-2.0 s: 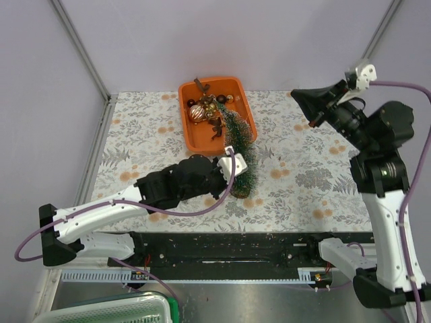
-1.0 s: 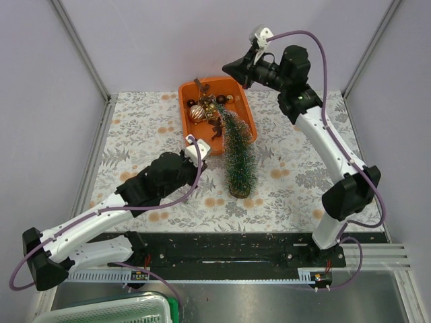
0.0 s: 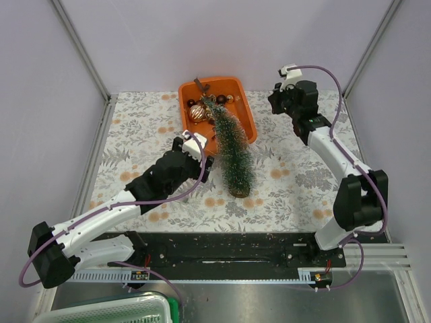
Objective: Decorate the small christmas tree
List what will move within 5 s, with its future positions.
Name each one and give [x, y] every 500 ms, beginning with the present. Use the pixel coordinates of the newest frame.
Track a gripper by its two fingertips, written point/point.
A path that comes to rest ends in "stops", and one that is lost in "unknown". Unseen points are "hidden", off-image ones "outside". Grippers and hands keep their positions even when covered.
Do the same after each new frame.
small green Christmas tree: [233, 151] [239, 153] stops
thin wire string lights: [228, 135] [228, 143] [228, 145] [230, 147] [230, 149] [232, 151] [233, 154] stops
robot's left gripper: [191, 150]/[211, 162] [193, 152]/[214, 165] [205, 162]/[220, 180] [197, 157]/[213, 177] [189, 163]/[205, 182] [190, 152]/[207, 171] [216, 138]/[227, 163] [271, 163]/[269, 194] [285, 164]/[280, 193] [278, 178]/[277, 179] [253, 181]/[253, 182]
robot's right gripper: [270, 98]/[270, 98] [296, 119]/[296, 119] [300, 121]/[300, 121] [311, 130]/[311, 130] [323, 138]/[323, 138] [336, 148]/[336, 148] [301, 174]/[301, 174] [294, 192]/[294, 192] [286, 200]/[286, 200] [284, 196]/[284, 196] [277, 172]/[277, 172]

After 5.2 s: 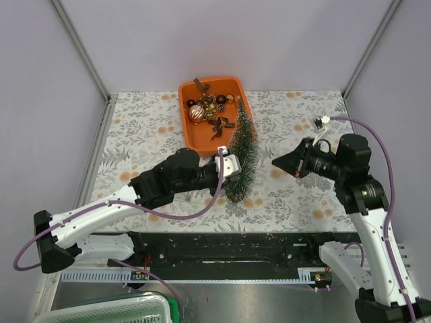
robot's left gripper: [240, 178]/[240, 178] [218, 177]/[219, 178] [209, 158]/[220, 175] [217, 142]/[229, 165] [235, 148]/[242, 167] [241, 155]/[241, 155] [238, 158]/[238, 158] [237, 157]/[237, 157] [236, 156]/[236, 156] [235, 155]/[235, 155] [232, 155]/[232, 155]
robot's right gripper: [273, 161]/[273, 161] [264, 134]/[264, 134] [252, 135]/[252, 135] [228, 138]/[228, 138] [227, 144]/[227, 144] [230, 145]/[231, 144] [240, 155]/[250, 135] [263, 171]/[275, 148] [260, 191]/[267, 172] [260, 187]/[262, 183] [262, 150]/[262, 150]

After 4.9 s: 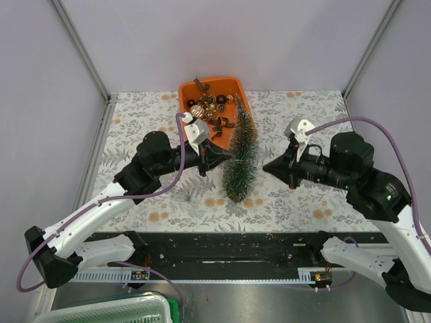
thin wire string lights: [233, 153] [230, 145] [229, 139] [230, 140] [233, 142] [234, 144] [233, 145] [235, 148] [240, 151] [238, 153] [237, 154]
robot's left gripper: [233, 154]/[233, 154] [228, 157]/[228, 157] [225, 148]/[225, 148] [226, 145]/[226, 145] [227, 146]/[228, 147] [214, 138]/[230, 157] [207, 147]/[222, 167] [217, 145]/[230, 166] [212, 132]/[228, 152] [212, 142]/[226, 163] [217, 141]/[231, 162]
robot's right gripper: [263, 167]/[263, 167] [234, 92]/[234, 92] [231, 74]/[231, 74] [228, 74]/[228, 74] [243, 84]/[243, 84] [270, 104]/[270, 104] [282, 117]/[282, 117] [292, 131]/[292, 131] [300, 147]/[300, 147] [305, 151]/[305, 151] [280, 172]/[280, 172]

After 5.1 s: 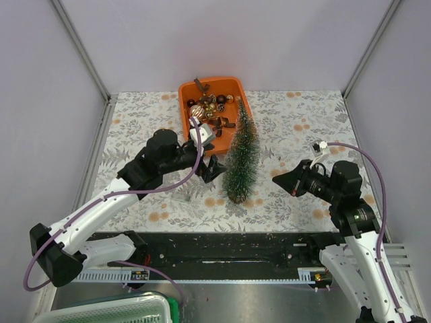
robot's left gripper: [215, 147]/[228, 167] [214, 168]/[218, 174] [216, 179]/[220, 187] [228, 190]/[232, 208] [233, 194]/[234, 199] [230, 191]/[230, 191] [220, 189]/[220, 189] [220, 187]/[220, 187] [219, 183]/[219, 183] [216, 179]/[216, 179] [212, 176]/[212, 176]
robot's right gripper: [273, 178]/[273, 178] [247, 191]/[247, 191] [242, 177]/[242, 177] [229, 180]/[229, 180] [228, 177]/[228, 177] [232, 179]/[236, 179] [255, 156]/[274, 155] [236, 120]/[262, 115] [241, 113]/[244, 112] [242, 117]/[242, 117] [234, 124]/[234, 124]

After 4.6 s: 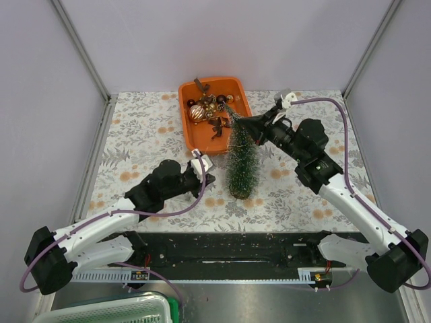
small green Christmas tree: [242, 155] [237, 159] [233, 164] [230, 170] [235, 175] [233, 174] [224, 165] [225, 164] [226, 164] [222, 165] [208, 164]
thin wire string lights: [234, 155] [229, 159] [225, 163] [223, 167] [224, 170] [220, 168] [211, 163] [213, 166] [215, 166] [213, 167] [203, 167]
robot's left gripper: [215, 178]/[215, 178] [209, 173]/[209, 173] [213, 160]/[213, 161] [215, 149]/[227, 158] [194, 149]/[213, 164] [168, 142]/[191, 152] [149, 146]/[173, 157] [163, 159]/[181, 176] [156, 162]/[176, 178] [153, 160]/[173, 176] [148, 140]/[171, 150]
robot's right gripper: [241, 119]/[241, 119] [231, 131]/[231, 131] [228, 133]/[228, 133] [221, 140]/[221, 140] [227, 140]/[227, 140] [227, 138]/[227, 138] [217, 133]/[217, 133] [217, 132]/[217, 132] [221, 133]/[221, 133] [211, 130]/[211, 130] [201, 136]/[201, 136]

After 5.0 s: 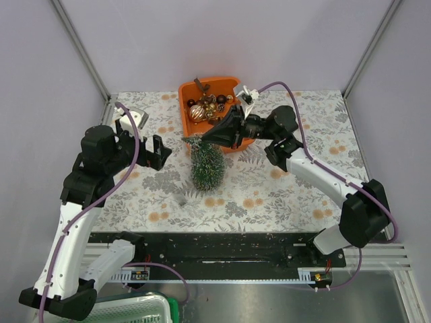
small green Christmas tree: [206, 164] [208, 170] [205, 171] [202, 172] stops
thin wire string lights: [201, 167] [203, 172] [200, 172] [197, 173] stops
orange tray of ornaments: [217, 115] [217, 115] [217, 115] [217, 115] [217, 115] [216, 116] [225, 117] [256, 125] [259, 126] stops
robot's left gripper: [148, 139]/[171, 150] [149, 144]/[172, 154] [147, 142]/[170, 150] [139, 125]/[164, 134] [129, 132]/[156, 139] [115, 135]/[141, 137] [116, 135]/[143, 138] [121, 136]/[146, 139] [126, 137]/[150, 141] [132, 136]/[155, 139] [132, 135]/[155, 138]
robot's right gripper: [201, 138]/[201, 138] [201, 146]/[201, 146] [199, 148]/[198, 138] [208, 140]/[213, 122] [228, 64]/[247, 63] [231, 105]/[248, 108] [254, 125]/[259, 125] [287, 136]/[294, 135] [289, 127]/[311, 130] [263, 96]/[278, 106] [266, 117]/[280, 125]

